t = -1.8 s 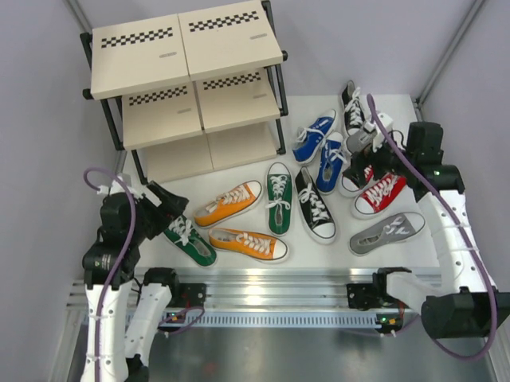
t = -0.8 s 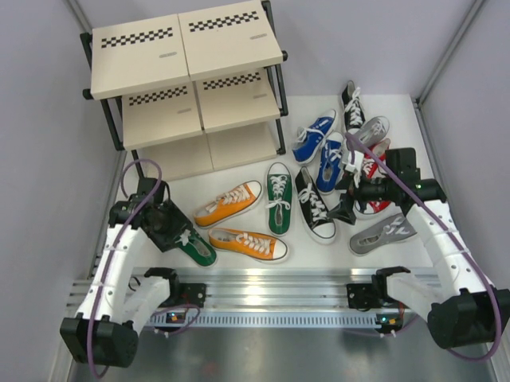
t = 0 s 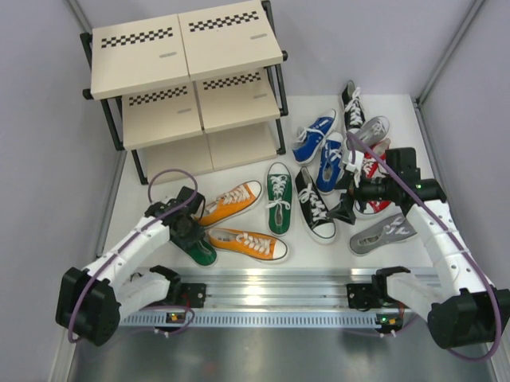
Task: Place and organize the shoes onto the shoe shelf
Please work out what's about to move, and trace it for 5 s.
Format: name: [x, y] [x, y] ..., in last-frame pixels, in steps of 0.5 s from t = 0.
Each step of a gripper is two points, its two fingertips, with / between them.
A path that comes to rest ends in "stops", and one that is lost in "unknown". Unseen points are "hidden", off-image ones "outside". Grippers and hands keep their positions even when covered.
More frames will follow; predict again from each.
green sneaker: [186, 237] [191, 214] [215, 198] [242, 197] [264, 196] [286, 195] [295, 184] stops
robot's left gripper: [194, 244]/[199, 240] [192, 221]/[193, 221] [211, 214]/[212, 214] [261, 208]/[262, 208] [289, 212]/[290, 213] [285, 211]/[293, 214] [262, 201]/[279, 205] [269, 203]/[286, 207] [279, 200]/[293, 202] [277, 202]/[288, 204] [284, 201]/[294, 205]
robot's right gripper: [326, 213]/[333, 188] [325, 216]/[331, 191] [313, 205]/[318, 184] [287, 176]/[302, 173] [289, 173]/[308, 176] [290, 171]/[293, 172] [299, 157]/[300, 159] [300, 154]/[301, 156] [301, 156]/[302, 158] [303, 155]/[304, 157] [305, 154]/[306, 156]

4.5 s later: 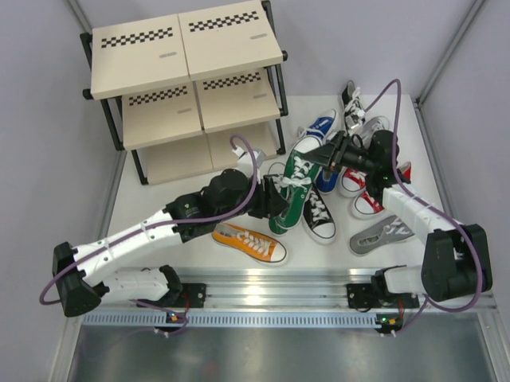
green sneaker: [298, 182] [298, 182] [298, 182] [298, 182] [298, 181] [299, 179] [280, 192] [248, 191] [212, 181] [186, 177] [171, 166]
robot's left gripper: [277, 202]/[288, 204] [284, 202]/[294, 205] [285, 203]/[285, 203] [264, 200]/[279, 204] [274, 200]/[287, 205] [277, 197]/[277, 197] [255, 201]/[255, 201] [222, 201]/[222, 201] [190, 193]/[190, 193] [170, 194]/[170, 194] [160, 182]/[160, 182]
robot's right gripper: [303, 155]/[304, 157] [305, 154]/[306, 156] [304, 155]/[306, 157] [304, 155]/[306, 157] [304, 155]/[306, 157] [305, 154]/[306, 156] [300, 155]/[304, 159] [304, 156]/[309, 158] [310, 158]/[316, 156] [313, 159]/[319, 155] [313, 166]/[318, 159]

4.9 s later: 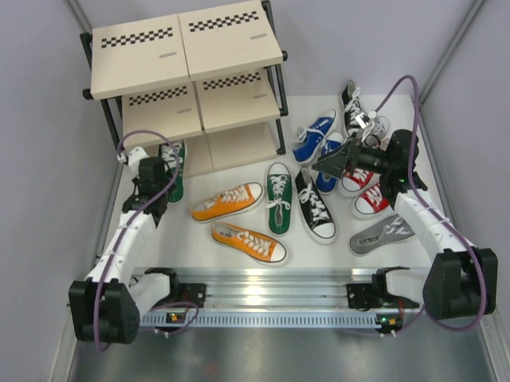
green sneaker: [171, 167] [167, 162] [163, 156] [163, 149] [164, 147] [164, 147] [163, 147] [162, 145] stops
robot's left gripper: [162, 183]/[162, 183] [155, 179]/[155, 179] [157, 174]/[157, 174] [153, 164]/[158, 159] [147, 157]/[157, 147] [168, 181]/[168, 181] [173, 190]/[173, 190] [165, 179]/[165, 179] [163, 178]/[164, 178] [147, 172]/[166, 159] [171, 185]/[188, 173]
robot's right gripper: [313, 164]/[318, 158] [313, 174]/[319, 165] [314, 182]/[321, 170] [315, 185]/[321, 173] [315, 184]/[322, 171] [316, 185]/[323, 170] [316, 186]/[322, 171] [316, 186]/[323, 171] [317, 188]/[324, 173] [311, 201]/[318, 182] [284, 208]/[298, 194]

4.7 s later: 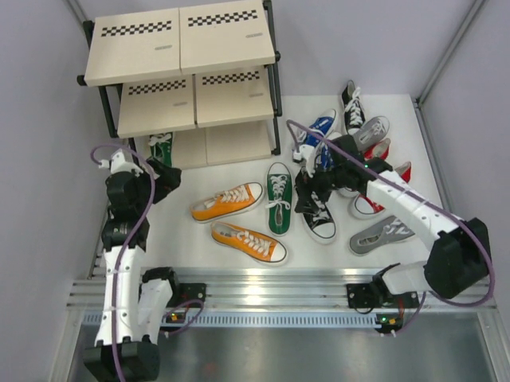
green sneaker: [279, 199] [278, 197] [278, 196] [278, 192] [280, 185] [282, 179] [283, 178] [261, 209] [259, 203] [265, 195] [277, 183]
robot's left gripper: [159, 184]/[178, 170] [177, 187]/[192, 175] [191, 191]/[203, 178] [234, 201]/[253, 193] [264, 199]/[283, 188] [276, 195]/[285, 190] [279, 194]/[279, 194] [246, 213]/[246, 213] [242, 208]/[242, 208] [247, 201]/[247, 201] [257, 191]/[257, 191]
robot's right gripper: [296, 210]/[304, 191] [282, 208]/[297, 197] [279, 206]/[282, 204] [285, 189]/[285, 189] [284, 181]/[284, 181] [285, 180]/[285, 180] [285, 184]/[285, 184] [292, 183]/[296, 175] [289, 183]/[298, 178] [283, 171]/[293, 174] [283, 156]/[284, 157]

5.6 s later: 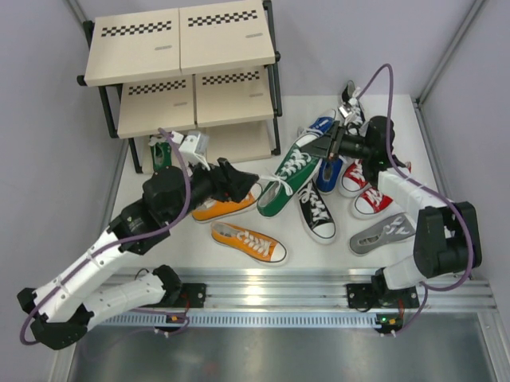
green sneaker: [290, 174] [291, 175] [292, 176] [293, 177] [293, 177] [293, 178] [256, 188] [219, 187] [204, 172] [189, 156] [188, 151]
robot's left gripper: [236, 171]/[257, 176] [271, 184]/[285, 191] [279, 193]/[291, 201] [275, 194]/[288, 204] [270, 195]/[284, 206] [279, 205]/[279, 205] [260, 203]/[260, 203] [229, 196]/[229, 196] [197, 180]/[197, 180] [194, 168]/[194, 168] [197, 167]/[197, 167]
robot's right gripper: [299, 149]/[300, 151] [299, 154]/[301, 155] [299, 154]/[301, 156] [299, 154]/[301, 156] [299, 155]/[301, 157] [299, 155]/[301, 156] [296, 153]/[300, 158] [298, 154]/[304, 154] [300, 156]/[306, 155] [302, 160]/[308, 158] [302, 169]/[309, 165]

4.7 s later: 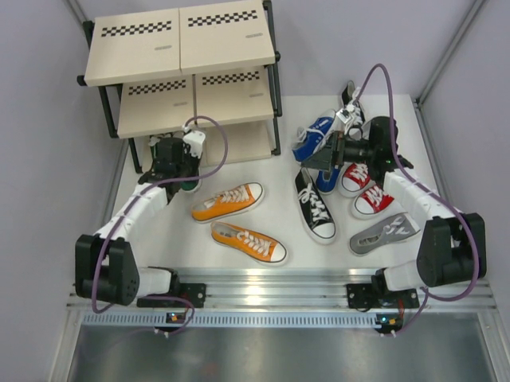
green sneaker: [188, 156] [187, 149] [187, 143] [187, 142] [187, 142] [187, 142] [187, 141] [187, 140] [187, 133] stops
robot's left gripper: [195, 169]/[195, 169] [197, 165]/[197, 165] [195, 157]/[195, 157] [178, 143]/[196, 148] [191, 155]/[193, 155] [197, 184]/[197, 184] [195, 181]/[195, 181] [196, 177]/[196, 177] [192, 169]/[194, 170] [188, 166]/[193, 168] [177, 155]/[198, 158]
robot's right gripper: [302, 163]/[308, 160] [303, 172]/[309, 168] [303, 176]/[310, 172] [304, 177]/[311, 172] [305, 177]/[311, 171] [305, 177]/[311, 170] [305, 178]/[311, 170] [306, 177]/[312, 169] [306, 178]/[312, 170] [306, 179]/[313, 170] [309, 184]/[315, 172]

